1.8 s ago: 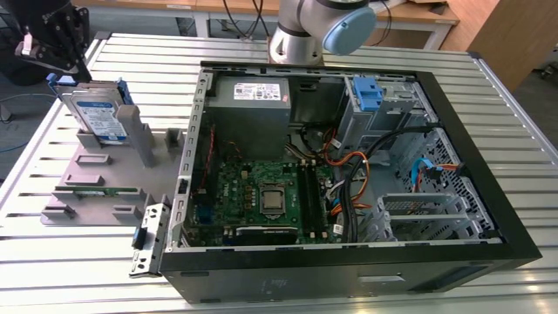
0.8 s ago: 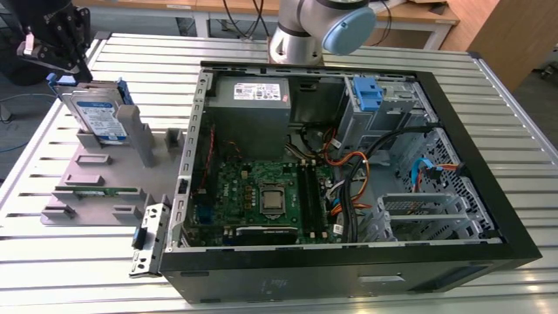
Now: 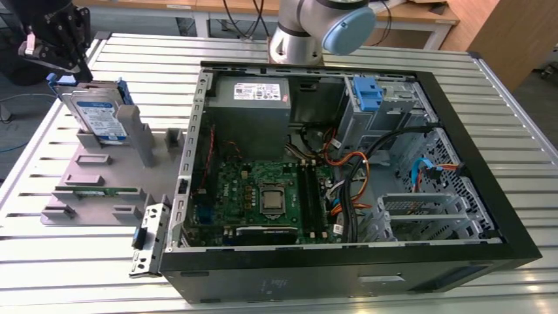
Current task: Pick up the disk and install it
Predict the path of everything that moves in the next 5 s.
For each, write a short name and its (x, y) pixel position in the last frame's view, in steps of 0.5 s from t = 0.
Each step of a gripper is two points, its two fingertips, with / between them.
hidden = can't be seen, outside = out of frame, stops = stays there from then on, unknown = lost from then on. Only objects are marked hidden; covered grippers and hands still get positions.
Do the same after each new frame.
gripper: (87, 80)/(87, 80) (87, 80)/(87, 80) (87, 80)/(87, 80) (87, 80)/(87, 80) (88, 78)/(86, 82) (91, 74)/(83, 86) (93, 69)/(79, 89) (93, 68)/(78, 89) (93, 69)/(79, 91) stops

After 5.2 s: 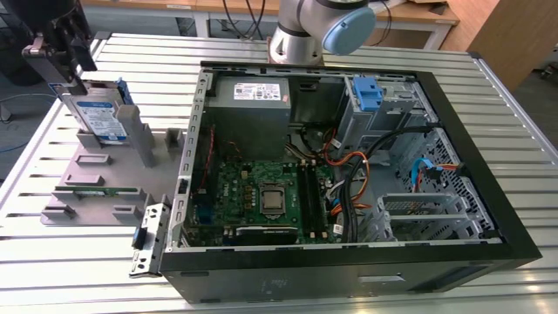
gripper: (92, 71)/(82, 94) (92, 74)/(84, 96) (93, 76)/(86, 99) (94, 80)/(88, 102) (96, 82)/(90, 104) stops

